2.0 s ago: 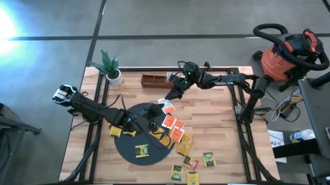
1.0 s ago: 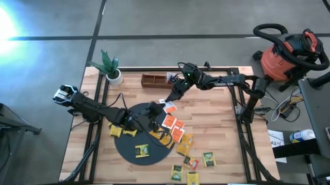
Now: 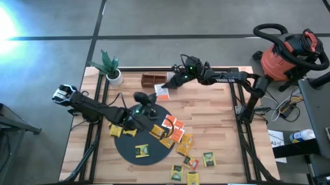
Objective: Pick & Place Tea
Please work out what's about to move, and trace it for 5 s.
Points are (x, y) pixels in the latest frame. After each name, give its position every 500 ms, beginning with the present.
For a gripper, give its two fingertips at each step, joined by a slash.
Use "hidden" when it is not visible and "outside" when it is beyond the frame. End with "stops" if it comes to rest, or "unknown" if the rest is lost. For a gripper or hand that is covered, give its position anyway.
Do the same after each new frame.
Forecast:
orange and white tea packet: (162, 92) (168, 84) (171, 77) (170, 75) (169, 76) (171, 78) stops
robot's left gripper: (155, 93)/(156, 95) (147, 102)/(150, 105) (151, 104)/(153, 106) (151, 102)/(154, 104) (151, 102)/(154, 104) (150, 102)/(152, 104) (150, 102)/(152, 104) (150, 103)/(153, 104) (150, 100)/(152, 102) (153, 79)/(156, 79) (161, 72)/(163, 71)
robot's right gripper: (162, 86)/(162, 86) (169, 79)/(169, 79) (171, 73)/(171, 73) (169, 71)/(169, 71) (169, 72)/(169, 72) (171, 74)/(171, 74) (172, 74)/(172, 73) (174, 75)/(175, 73) (172, 69)/(173, 68) (182, 75)/(183, 74) (185, 77)/(186, 76)

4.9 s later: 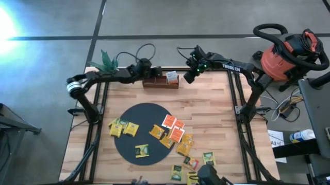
robot's left gripper: (157, 72)/(160, 72) (162, 73)/(165, 73) (165, 73)/(167, 73) (165, 73)/(168, 73) (160, 85)/(163, 86) (160, 88)/(162, 89) (160, 87)/(163, 88) (160, 87)/(163, 88) (160, 83)/(162, 84) (157, 80)/(160, 81) (156, 81)/(159, 82)
robot's right gripper: (185, 78)/(186, 77) (184, 75)/(185, 75) (183, 74)/(184, 73) (180, 72)/(181, 71) (175, 71)/(176, 70) (174, 74)/(175, 73) (176, 78)/(177, 77) (173, 79)/(174, 78) (173, 83)/(174, 82) (174, 85)/(175, 84) (172, 79)/(173, 78)

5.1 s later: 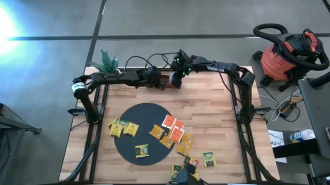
robot's left gripper: (156, 81)/(159, 82) (157, 87)/(160, 89) (143, 100)/(146, 102) (135, 115)/(137, 117) (137, 113)/(139, 115) (133, 123)/(136, 125) (119, 129)/(122, 130) (131, 131)/(134, 132) (138, 134)/(140, 136) (137, 136)/(139, 138) (136, 145)/(139, 147)
robot's right gripper: (172, 79)/(173, 77) (178, 87)/(179, 86) (182, 94)/(182, 93) (182, 94)/(182, 93) (180, 93)/(180, 92) (180, 95)/(180, 94) stops

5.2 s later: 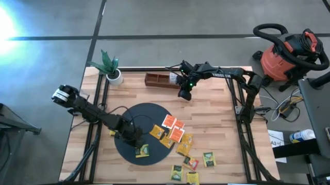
green and yellow tea packet: (142, 151) (143, 151) (142, 151) (142, 146) (143, 120) (145, 93) (149, 82) (156, 82) (165, 88) (175, 107) (175, 107)
robot's left gripper: (135, 146)/(138, 147) (136, 148)/(139, 149) (137, 148)/(137, 148) (137, 141)/(137, 141) (140, 110)/(140, 110) (142, 85)/(142, 85) (145, 70)/(145, 70) (150, 69)/(150, 69) (157, 72)/(157, 72) (154, 79)/(154, 79) (161, 97)/(161, 97)
robot's right gripper: (178, 97)/(178, 96) (178, 97)/(178, 95) (177, 96)/(177, 95) (177, 96)/(177, 95) (174, 95)/(174, 94) (170, 84)/(170, 83) (172, 71)/(173, 70) (175, 69)/(174, 67) (174, 68)/(174, 67) (178, 75)/(178, 73) (182, 96)/(182, 95)

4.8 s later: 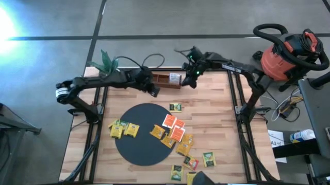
orange and white tea packet: (178, 126) (178, 126) (178, 126) (178, 126) (178, 126) (178, 126) (178, 126) (178, 126) (178, 126) (178, 122) (178, 117)
orange and white tea packet: (177, 134) (177, 134) (177, 134) (177, 134) (177, 134) (177, 134) (177, 134) (177, 134) (177, 134) (178, 129) (179, 124)
amber tea packet: (158, 132) (158, 132) (158, 132) (158, 132) (158, 132) (158, 132) (158, 132) (158, 132) (158, 132) (159, 129) (159, 125)
amber tea packet: (168, 141) (168, 141) (168, 141) (168, 141) (168, 141) (168, 141) (168, 141) (168, 141) (168, 141) (170, 137) (171, 132)
robot's left gripper: (157, 90)/(157, 90) (164, 99)/(164, 99) (166, 102)/(166, 102) (170, 104)/(170, 104) (169, 105)/(170, 105) (163, 92)/(164, 93) (161, 97)/(162, 97) (165, 105)/(166, 105) (167, 110)/(169, 110) (166, 105)/(168, 105) (166, 103)/(168, 103)
robot's right gripper: (181, 87)/(181, 86) (181, 103)/(182, 102) (181, 107)/(181, 106) (180, 107)/(181, 106) (178, 107)/(178, 106) (176, 102)/(177, 101) (173, 99)/(174, 97) (175, 101)/(176, 100) (174, 102)/(175, 101) (176, 107)/(177, 106) (176, 107)/(176, 107)

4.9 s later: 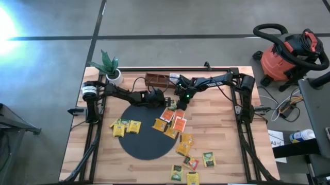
green and yellow tea packet: (172, 105) (169, 103) (169, 104) (169, 106) (168, 107) (168, 111) (169, 113) (169, 112) (169, 111) (169, 101) (163, 81)
round black mat: (148, 129) (148, 129) (147, 130) (146, 131) (144, 132) (142, 134) (142, 134) (142, 133) stops
orange and white tea packet: (168, 115) (168, 115) (167, 116) (167, 118) (166, 120) (164, 122) (164, 123) (164, 122) stops
orange and white tea packet: (178, 117) (178, 117) (178, 118) (178, 120) (177, 123) (175, 125) (174, 127) (174, 125) stops
orange and white tea packet: (179, 124) (179, 124) (179, 126) (179, 128) (177, 130) (175, 133) (174, 135) (175, 134) (176, 132) stops
amber tea packet: (159, 125) (159, 125) (159, 126) (158, 128) (157, 129) (155, 131) (154, 132) (154, 130) stops
amber tea packet: (171, 132) (171, 132) (170, 134) (170, 135) (168, 137) (166, 140) (164, 141) (165, 140) stops
robot's left gripper: (166, 102)/(167, 102) (165, 105)/(166, 105) (167, 105)/(168, 105) (165, 110)/(167, 110) (165, 111)/(166, 111) (159, 116)/(160, 117) (164, 114)/(164, 115) (165, 113)/(166, 114) (166, 111)/(166, 113) (160, 106)/(161, 108) (152, 95)/(153, 96)
robot's right gripper: (176, 109)/(177, 109) (175, 101)/(175, 99) (173, 99)/(173, 98) (175, 103)/(176, 102) (174, 105)/(175, 104) (173, 106)/(175, 105) (172, 108)/(174, 107) (172, 109)/(173, 107) (172, 108)/(172, 107) (171, 101)/(171, 101) (165, 74)/(165, 74)

